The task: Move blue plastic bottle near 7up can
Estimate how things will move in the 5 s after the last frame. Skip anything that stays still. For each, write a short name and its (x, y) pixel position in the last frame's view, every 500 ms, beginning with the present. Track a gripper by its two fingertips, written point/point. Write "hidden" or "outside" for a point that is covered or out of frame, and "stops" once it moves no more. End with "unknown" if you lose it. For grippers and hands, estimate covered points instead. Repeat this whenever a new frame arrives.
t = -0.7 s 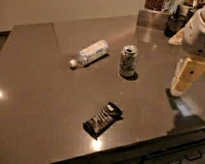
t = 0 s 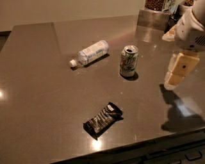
robot gripper: (169, 87)/(167, 78) (148, 73)/(146, 65) (127, 59)/(125, 51) (107, 61)/(104, 52) (95, 66)/(91, 56) (88, 70)/(83, 59) (88, 72)/(81, 60) (95, 72)/(86, 59) (94, 67)/(87, 58) (90, 63)/(86, 57) (90, 61)/(86, 56)

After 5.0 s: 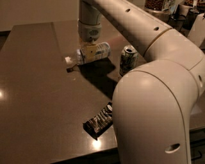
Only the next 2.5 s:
clear plastic bottle with blue label: (89, 54) (95, 57) (102, 60) (106, 61) (109, 61) (109, 61)
robot gripper: (90, 61)/(86, 56) (94, 64)/(91, 58) (101, 67)/(98, 60) (106, 68)/(102, 61) (108, 68)/(104, 62) (109, 69)/(105, 62)

